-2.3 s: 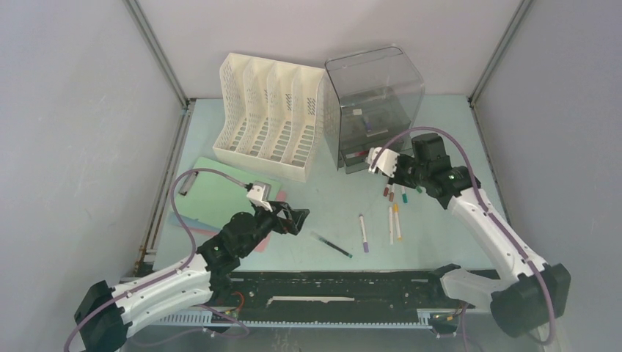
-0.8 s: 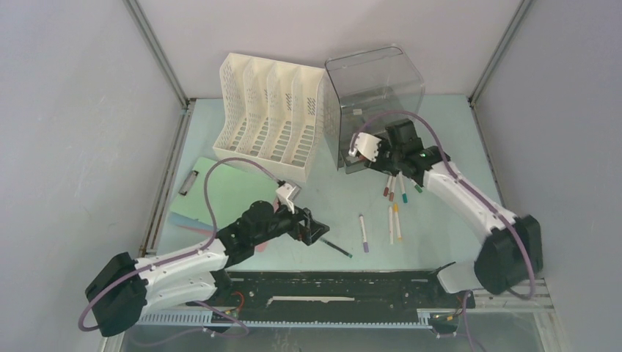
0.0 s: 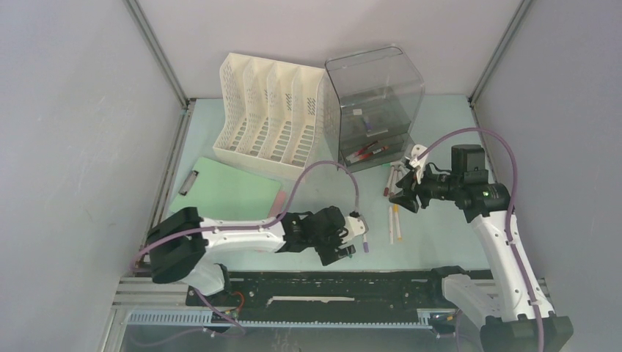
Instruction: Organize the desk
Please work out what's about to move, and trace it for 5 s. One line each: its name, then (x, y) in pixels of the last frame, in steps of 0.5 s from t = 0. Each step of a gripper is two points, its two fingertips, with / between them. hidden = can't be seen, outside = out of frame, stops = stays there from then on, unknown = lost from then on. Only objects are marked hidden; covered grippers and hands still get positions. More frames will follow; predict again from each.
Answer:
dark pen with green cap: (333, 246) (333, 246) hidden hidden hidden hidden (333, 203) (343, 203) (349, 198) (353, 196) (356, 198)
robot's left gripper: (329, 230)/(338, 255) (335, 239)/(337, 252) (337, 240)/(338, 241) (331, 236)/(331, 236) (329, 221)/(329, 221) (331, 209)/(331, 209) (333, 204)/(333, 204) (343, 205)/(343, 205) (349, 198)/(349, 198) (355, 198)/(355, 198) (357, 199)/(357, 199)
robot's right gripper: (390, 199)/(395, 185) (389, 199)/(395, 185) (390, 199)/(395, 185) (390, 198)/(396, 185) (389, 200)/(394, 185) (384, 210)/(387, 196) (377, 218)/(377, 202) (364, 222)/(364, 208) (358, 214)/(359, 203) (354, 213)/(356, 205) (354, 208)/(354, 208)

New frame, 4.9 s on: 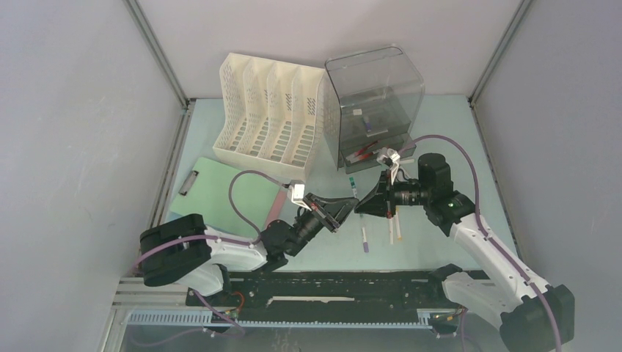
robot's left gripper: (357, 198)/(357, 198) (353, 196)/(362, 202) (348, 196)/(359, 211) (340, 203)/(349, 220) (330, 207)/(340, 225) (316, 208)/(330, 225) (311, 209)/(326, 225) stops
robot's right gripper: (354, 208)/(354, 208) (354, 208)/(354, 208) (355, 211)/(355, 211) (364, 212)/(364, 212) (373, 196)/(373, 196) (384, 171)/(384, 171) (386, 152)/(386, 152) (381, 141)/(381, 141) (380, 142)/(380, 142) (381, 148)/(383, 138) (374, 161)/(379, 147)

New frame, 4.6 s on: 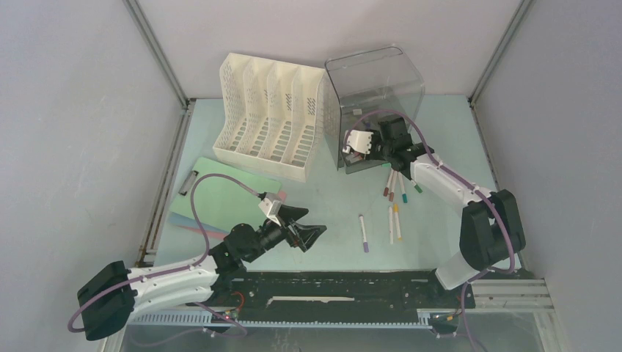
smoky plastic pen drawer: (377, 152) (377, 152) (377, 152) (377, 152) (377, 152) (377, 152) (377, 152) (377, 151) (376, 150) (374, 143) (372, 139)
robot's left gripper: (308, 209)/(325, 225) (308, 210)/(325, 225) (315, 210)/(332, 224) (343, 203)/(360, 218) (361, 199)/(379, 214) (365, 189)/(378, 201) (368, 185)/(371, 188) (368, 178)/(368, 178) (363, 169)/(363, 170) (353, 148)/(364, 159) (355, 148)/(367, 159)
robot's right gripper: (381, 149)/(383, 138) (372, 164)/(378, 150) (386, 186)/(393, 170) (392, 184)/(401, 170) (400, 178)/(411, 165) (402, 175)/(414, 163) (403, 174)/(416, 162) (406, 173)/(419, 161) stops

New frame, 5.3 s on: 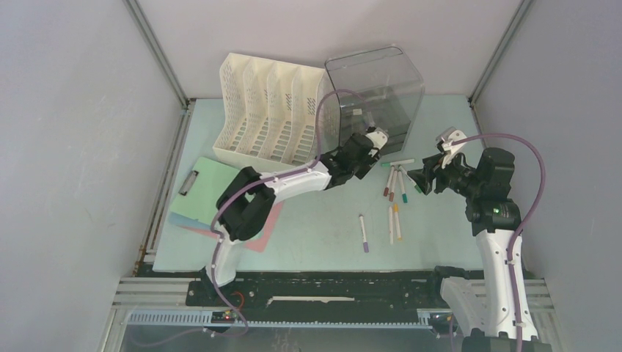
robot's left gripper: (352, 153)/(365, 164) (344, 166)/(359, 178) (312, 183)/(332, 198) (291, 193)/(315, 204) (284, 196)/(308, 205) (281, 193)/(305, 202) (280, 192)/(304, 201) (281, 193)/(305, 201) (281, 193)/(305, 202) stops
robot's right gripper: (409, 171)/(422, 160) (402, 176)/(413, 165) (391, 179)/(401, 168) (378, 169)/(385, 168) (376, 157)/(382, 166) (375, 152)/(377, 156) (374, 154)/(376, 158) (372, 151)/(374, 155) (372, 150)/(373, 151) (374, 151)/(374, 151) (381, 163)/(381, 163)

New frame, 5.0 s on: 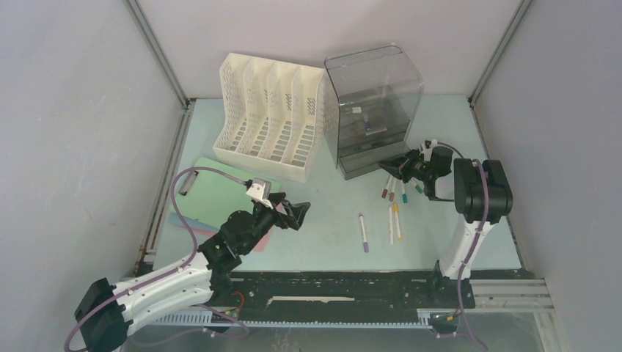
white marker with purple cap: (363, 233) (363, 233) (363, 233) (363, 233) (363, 233) (363, 233) (363, 233) (363, 233) (362, 233) hidden (341, 215)
robot's left gripper: (286, 194)/(309, 202) (294, 200)/(314, 210) (304, 205)/(321, 215) (323, 214)/(341, 225) (349, 216)/(370, 227) (357, 218)/(384, 224) (349, 224)/(369, 231) (354, 227)/(366, 232) (361, 229)/(364, 230) (340, 226)/(340, 226) (342, 214)/(342, 214)
robot's right gripper: (381, 163)/(381, 163) (388, 163)/(389, 168) (397, 158)/(400, 159) (405, 162)/(409, 158) (413, 169)/(418, 164) (416, 169)/(421, 164) (417, 169)/(422, 164) (417, 169)/(423, 164) (418, 169)/(423, 164) (418, 170)/(423, 165) (413, 178)/(417, 169)

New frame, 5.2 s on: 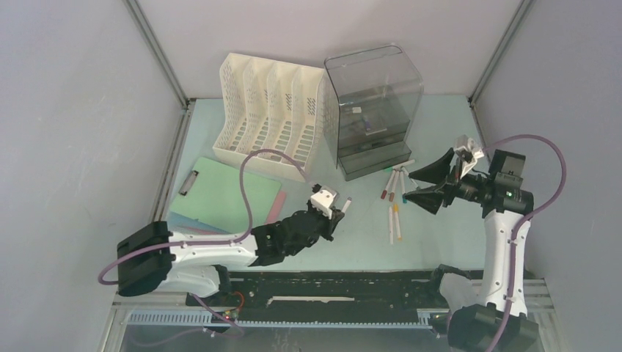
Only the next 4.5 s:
white marker with purple cap: (341, 215) (345, 212) (353, 212) (360, 211) (362, 212) (367, 208) (378, 198) hidden hidden hidden
robot's left gripper: (343, 213)/(343, 213) (348, 208)/(348, 208) (356, 208)/(356, 208) (364, 208)/(364, 208) (364, 208)/(364, 208) (345, 198)/(363, 215) (330, 208)/(348, 225) (317, 212)/(335, 228) (313, 215)/(330, 230) (312, 213)/(330, 228)
robot's right gripper: (404, 194)/(409, 174) (386, 202)/(387, 184) (369, 206)/(369, 190) (363, 206)/(363, 193) (362, 199)/(362, 199) (364, 200)/(364, 200) (375, 192)/(375, 192) (375, 161)/(375, 161) (367, 148)/(367, 148) (363, 152)/(365, 143)

